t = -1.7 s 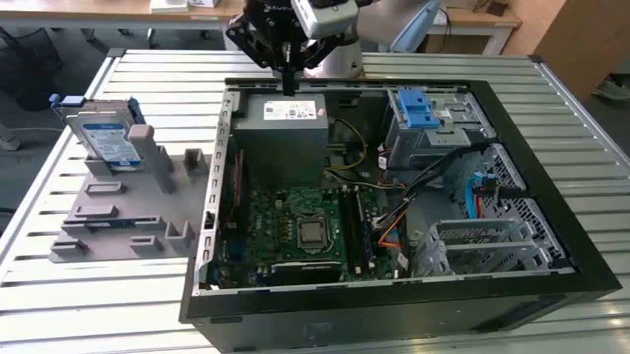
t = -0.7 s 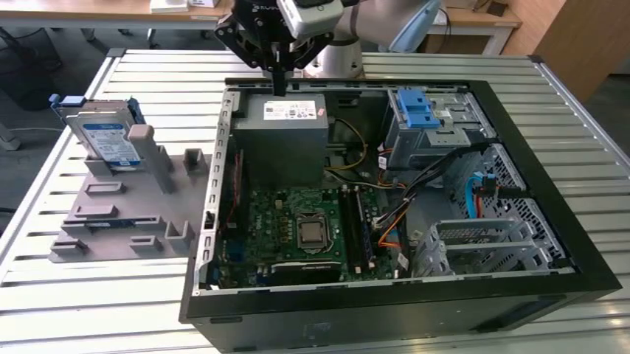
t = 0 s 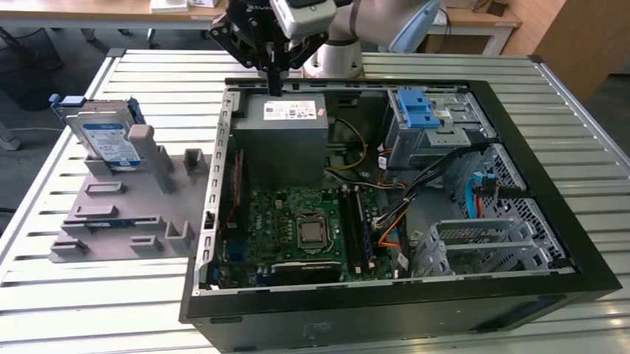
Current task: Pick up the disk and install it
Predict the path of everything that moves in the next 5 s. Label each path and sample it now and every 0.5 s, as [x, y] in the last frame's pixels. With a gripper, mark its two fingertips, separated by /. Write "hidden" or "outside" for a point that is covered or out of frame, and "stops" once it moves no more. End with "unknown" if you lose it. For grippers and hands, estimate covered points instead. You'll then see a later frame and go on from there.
robot gripper: [273, 95]/[279, 95] [270, 95]/[276, 95] [268, 95]/[274, 95] [265, 95]/[271, 95] [262, 95]/[268, 95] [259, 95]/[265, 95] [256, 95]/[262, 95] [255, 95]/[261, 95] [254, 96]/[260, 95] stops

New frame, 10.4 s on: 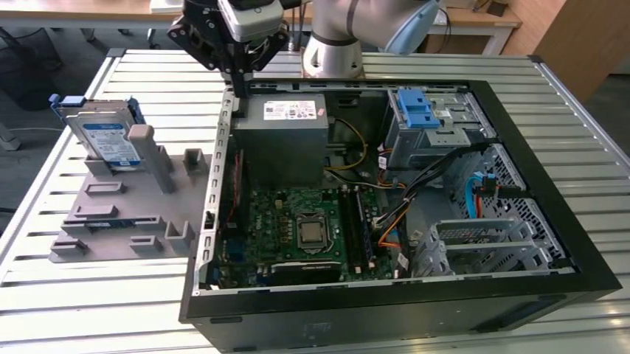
robot gripper: [238, 96]/[244, 96] [237, 96]/[243, 96] [236, 96]/[242, 96] [235, 96]/[241, 96] [233, 96]/[239, 96] [231, 96]/[237, 96] [228, 96]/[234, 95] [227, 96]/[233, 95] stops

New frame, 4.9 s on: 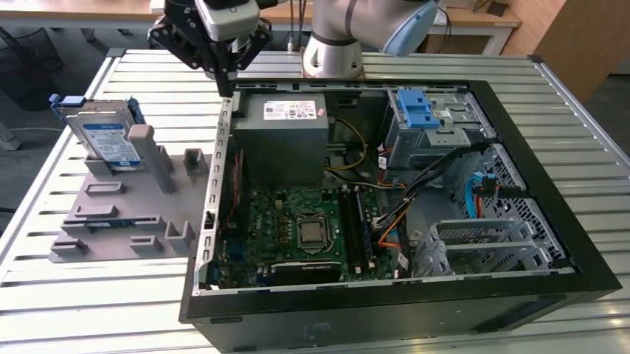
robot gripper: [223, 96]/[229, 95] [222, 96]/[228, 95] [220, 96]/[226, 96] [218, 96]/[224, 96] [216, 96]/[222, 96] [214, 96]/[220, 96] [213, 96]/[219, 96] [211, 96]/[217, 96] stops

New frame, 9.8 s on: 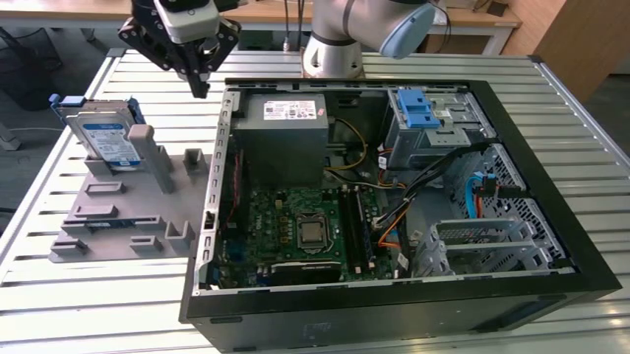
robot gripper: [197, 96]/[203, 96] [196, 97]/[202, 96] [195, 97]/[201, 97] [194, 97]/[200, 97] [193, 97]/[199, 97] [193, 97]/[198, 97] [192, 97]/[198, 97] [190, 97]/[196, 97] [188, 97]/[194, 97] stops

